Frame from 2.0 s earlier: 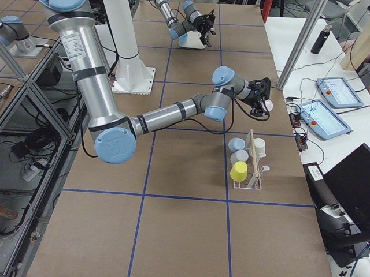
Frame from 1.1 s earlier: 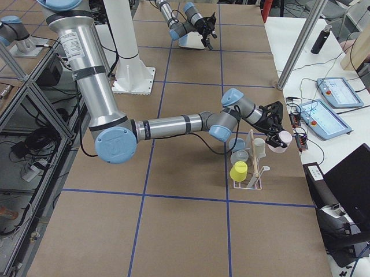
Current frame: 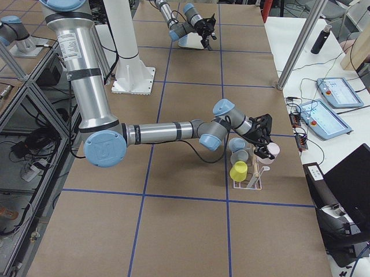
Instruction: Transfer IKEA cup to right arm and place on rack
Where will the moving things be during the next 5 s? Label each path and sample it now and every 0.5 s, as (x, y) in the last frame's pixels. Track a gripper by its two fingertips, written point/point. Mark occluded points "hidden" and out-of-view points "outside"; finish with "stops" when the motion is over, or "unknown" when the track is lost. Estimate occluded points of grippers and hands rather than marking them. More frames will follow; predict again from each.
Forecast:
pink cup: (269, 153) (267, 154) (264, 156) (261, 158) stops
robot's left gripper: (212, 50)/(215, 40) (212, 50)/(215, 40) (213, 49)/(217, 40) (217, 44)/(218, 39) (217, 28)/(217, 29) (207, 21)/(206, 26) (195, 28)/(193, 33) (188, 30)/(187, 35) (185, 30)/(184, 35) (184, 33)/(183, 37) (181, 35)/(181, 35)
robot's right gripper: (274, 147)/(273, 158) (271, 147)/(270, 159) (269, 144)/(268, 159) (269, 134)/(269, 149) (267, 128)/(267, 143) (263, 126)/(264, 141) (256, 108)/(257, 123) (250, 99)/(250, 114) (248, 98)/(248, 113) (246, 98)/(247, 112) (245, 97)/(245, 111)

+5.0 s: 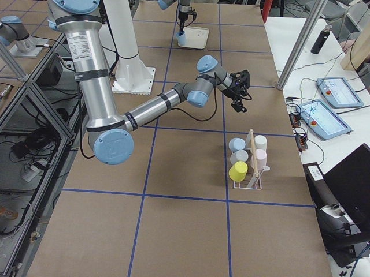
light blue cup: (181, 38) (191, 32) (202, 30) (211, 31) (213, 28) (213, 26) (211, 26) (210, 26) stops
robot's left gripper: (181, 35)/(181, 35) (190, 28)/(190, 28) (201, 32)/(201, 32) (208, 33)/(208, 32) (212, 33)/(212, 32) (208, 29)/(208, 28) (204, 28)/(205, 27) (202, 28)/(202, 27) (200, 28)/(201, 27) stops
robot's right gripper: (245, 96)/(245, 111) (243, 88)/(243, 102) (228, 64)/(226, 80) (213, 36)/(208, 53) (204, 23)/(198, 39) (208, 22)/(201, 37) (211, 21)/(202, 35) stops

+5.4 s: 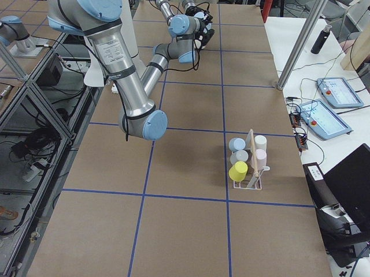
light blue cup: (207, 27) (221, 35) (234, 44) (254, 76) (276, 118) (282, 143) (282, 160) (278, 164) (274, 167) (269, 170) (265, 173)
robot's left gripper: (198, 30)/(200, 26) (198, 34)/(202, 21) (205, 33)/(209, 20) (209, 36)/(212, 24) (210, 38)/(213, 26) stops
robot's right gripper: (211, 22)/(204, 32) (213, 21)/(207, 32) (233, 33)/(228, 45) (267, 70)/(264, 81) (291, 111)/(288, 122) (290, 145)/(287, 156) (291, 154)/(288, 166) (288, 157)/(285, 169) (284, 161)/(281, 173) (282, 163)/(278, 174) (279, 159)/(274, 175)

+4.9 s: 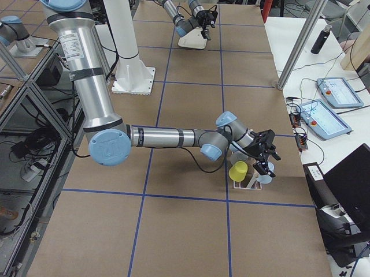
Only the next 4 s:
robot's left gripper: (210, 40)/(214, 28) (219, 37)/(222, 27) (231, 25)/(232, 21) (239, 1)/(238, 5) outside outside outside outside outside
robot's right gripper: (279, 161)/(274, 176) (277, 148)/(274, 164) (279, 147)/(280, 164) (273, 155)/(279, 173) (256, 146)/(264, 162) (235, 143)/(244, 159) (229, 144)/(238, 160) (224, 148)/(232, 165) (220, 145)/(227, 161)

